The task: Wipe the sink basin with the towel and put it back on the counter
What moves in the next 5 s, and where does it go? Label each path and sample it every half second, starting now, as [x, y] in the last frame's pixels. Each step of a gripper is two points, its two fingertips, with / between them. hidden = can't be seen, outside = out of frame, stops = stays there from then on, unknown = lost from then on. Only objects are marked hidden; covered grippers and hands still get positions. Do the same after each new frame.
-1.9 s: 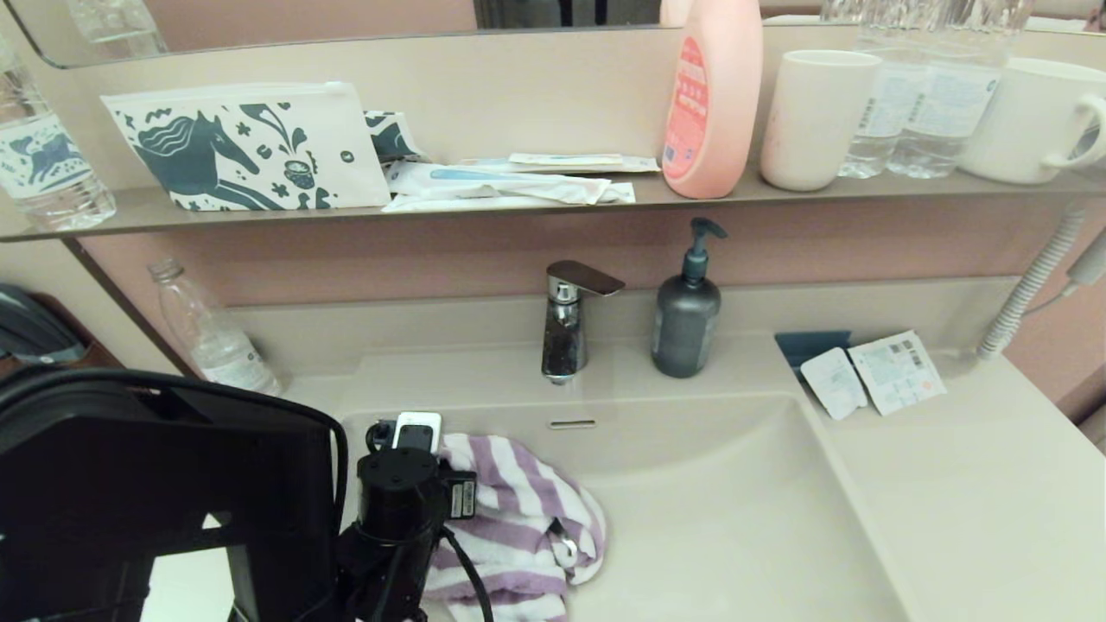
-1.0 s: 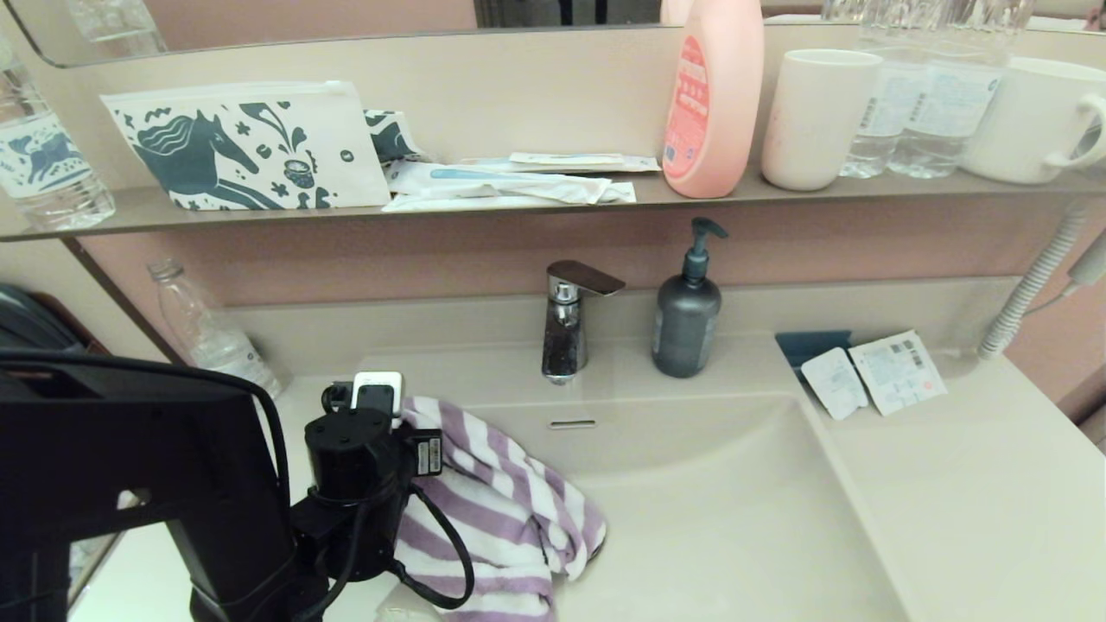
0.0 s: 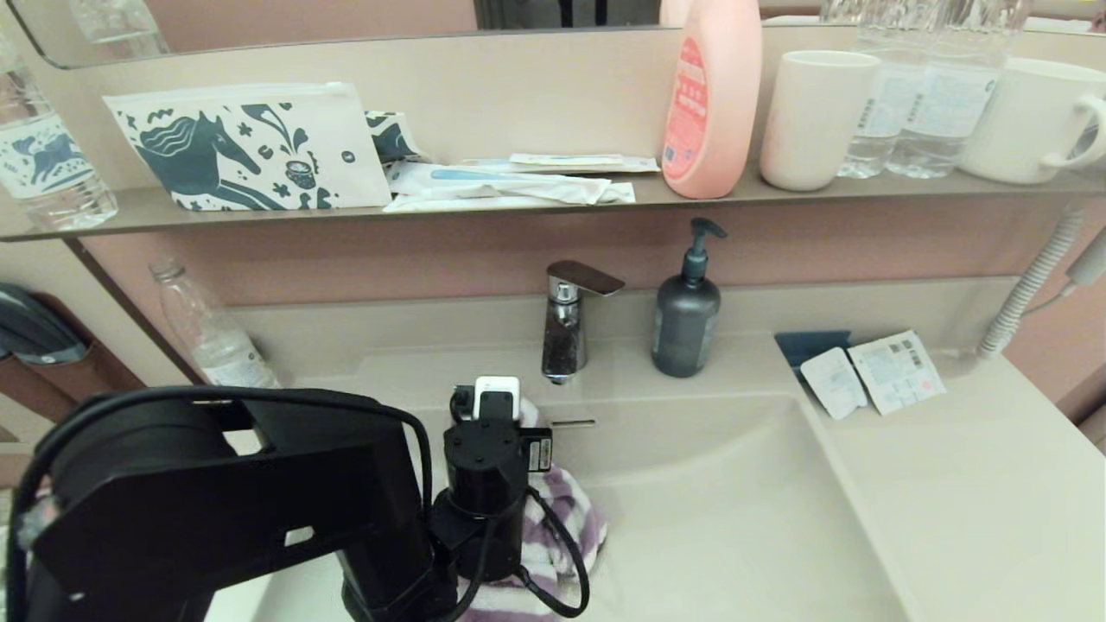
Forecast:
purple and white striped towel: [520, 518] [523, 520] [529, 524] [526, 530] [493, 536] [378, 523] [264, 511] [162, 493] [128, 475] [106, 485] [91, 504]
robot's left gripper: [502, 400]/[506, 400] [513, 414]/[516, 415] [529, 414]/[532, 414] [523, 439]/[526, 439] [445, 454]/[449, 454] [278, 409]/[283, 408] [115, 359]/[123, 359] [17, 325]/[26, 324] outside outside outside

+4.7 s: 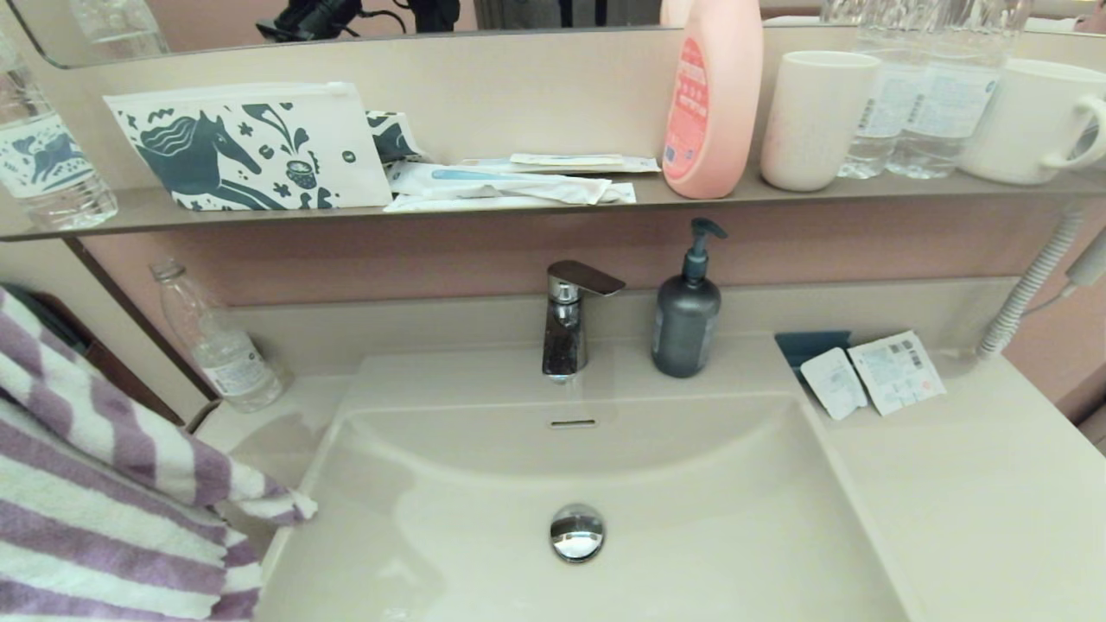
purple and white striped towel: [95, 492] [88, 514] [80, 536] [85, 557] [97, 563] [110, 567] [123, 572] [130, 572] [126, 567] [127, 574] [131, 582]
robot's left gripper: outside outside outside outside outside [1, 532]/[8, 530] [0, 540]/[74, 524] outside/[76, 527] outside/[56, 491] outside/[32, 524] outside/[3, 524]

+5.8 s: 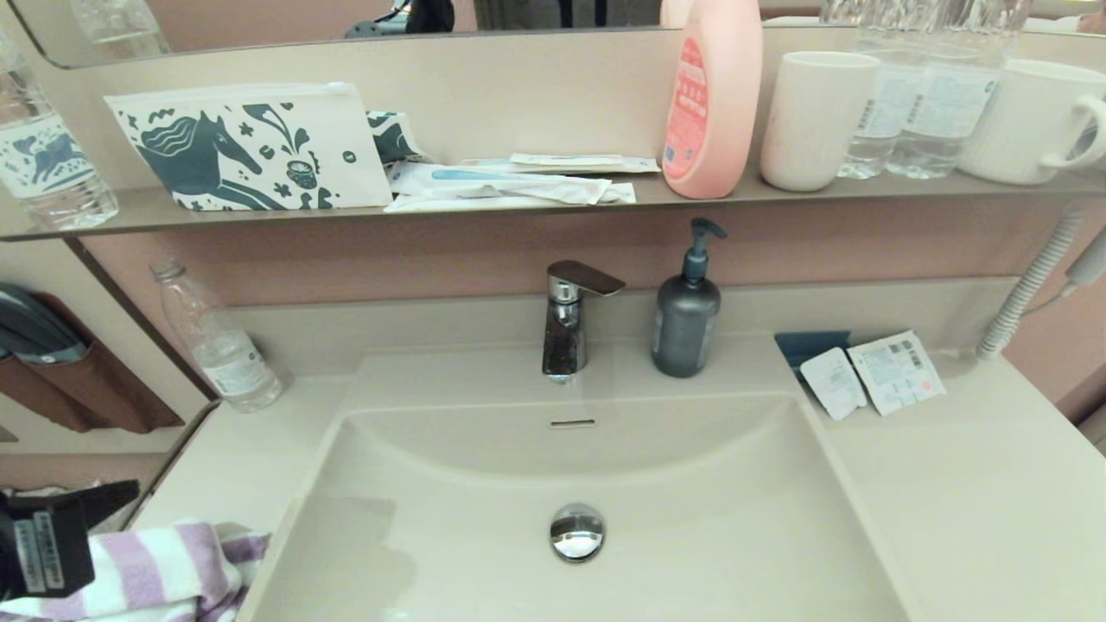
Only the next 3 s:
robot's left gripper: [114, 481]/[116, 481] outside outside outside outside stops

